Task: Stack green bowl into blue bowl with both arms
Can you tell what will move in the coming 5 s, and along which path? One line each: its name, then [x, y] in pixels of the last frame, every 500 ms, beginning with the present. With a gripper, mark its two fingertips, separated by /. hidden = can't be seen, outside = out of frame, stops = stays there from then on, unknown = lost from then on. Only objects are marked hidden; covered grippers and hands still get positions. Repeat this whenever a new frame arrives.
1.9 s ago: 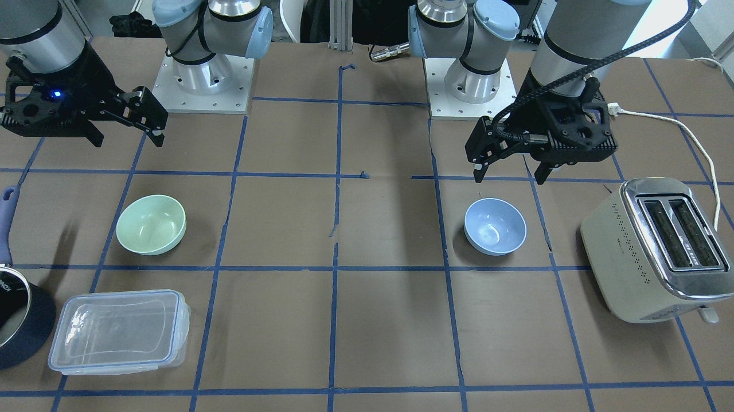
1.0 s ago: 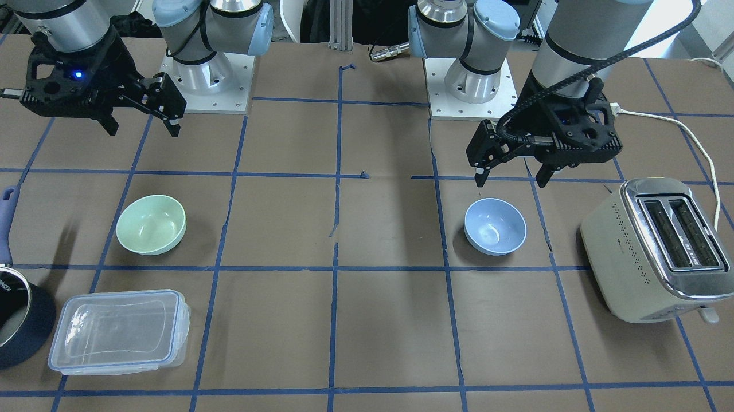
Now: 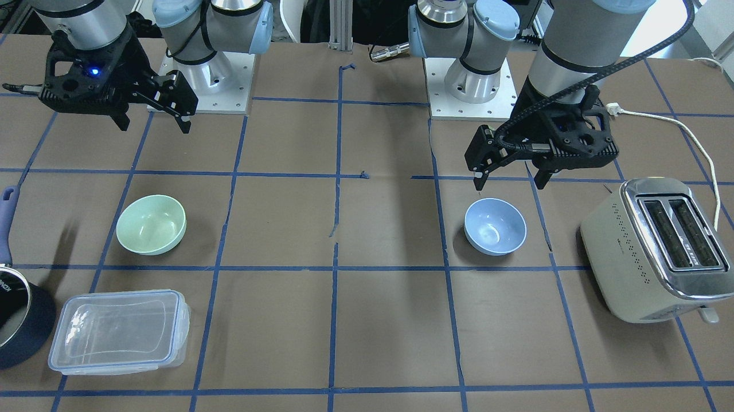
blue bowl: [495, 227] [495, 227] [495, 227] [495, 227] [495, 227] [495, 227] [492, 226] [485, 226] [438, 222] [382, 219] [362, 221]
robot's left gripper: [538, 181]/[482, 184] [537, 180]/[481, 183] [536, 179]/[480, 182] [538, 178]/[483, 180] [558, 192]/[511, 190] [546, 212]/[508, 212] [530, 218]/[501, 217] [512, 221]/[510, 221] [480, 216]/[478, 216] [411, 206]/[409, 206] [373, 206]/[371, 207]
robot's right gripper: [185, 130]/[129, 128] [179, 130]/[122, 126] [180, 130]/[123, 126] [180, 131]/[123, 127] [180, 135]/[123, 131] [158, 159]/[104, 155] [112, 167]/[59, 170] [104, 181]/[56, 186] [123, 199]/[80, 205] [137, 209]/[96, 215] [148, 215]/[111, 220]

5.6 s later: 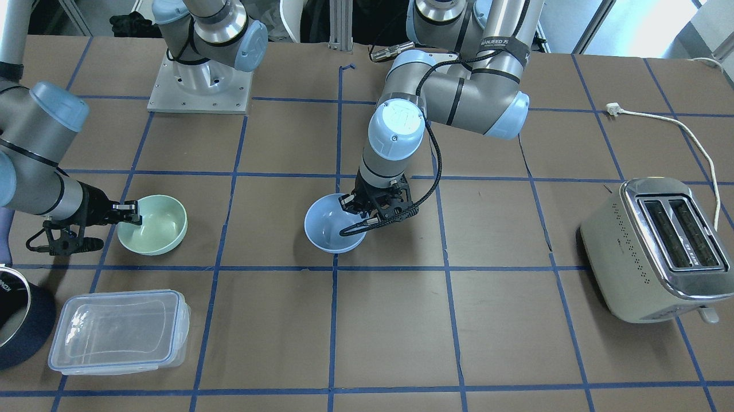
green bowl: [153, 224] [140, 214] [147, 210] [208, 222] [268, 234] [294, 229] [319, 223] [330, 222] stops
robot's left gripper: [365, 209]/[363, 210] [362, 207]/[355, 209] [409, 213]/[377, 221] [508, 197]/[458, 202] [540, 174]/[483, 174] [535, 176]/[479, 175] [531, 174]/[476, 173] stops
robot's right gripper: [141, 220]/[132, 221] [127, 217]/[125, 217] [110, 209]/[108, 209] [167, 221]/[165, 221] [245, 226]/[242, 226] [291, 212]/[289, 212] [304, 211]/[301, 211] [306, 214]/[304, 213] [314, 218]/[301, 215] [312, 227]/[275, 219] [254, 239]/[210, 229]

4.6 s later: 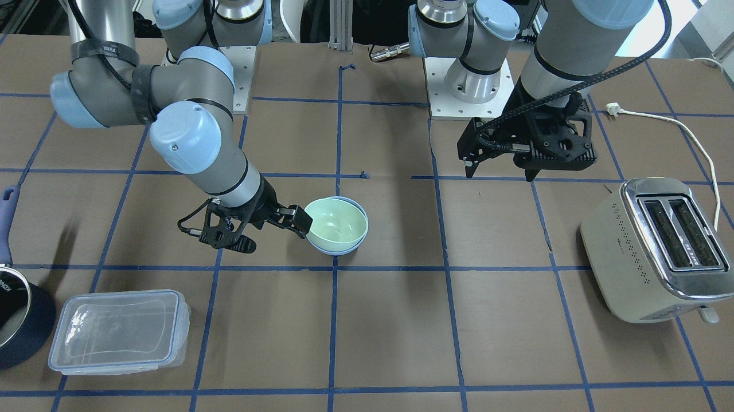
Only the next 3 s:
robot's right gripper: [303, 231]/[265, 223] [239, 239]/[195, 228] [216, 197]/[165, 192] [214, 148]/[161, 146] [214, 134]/[159, 134] [204, 122]/[148, 120] [196, 123]/[139, 120]

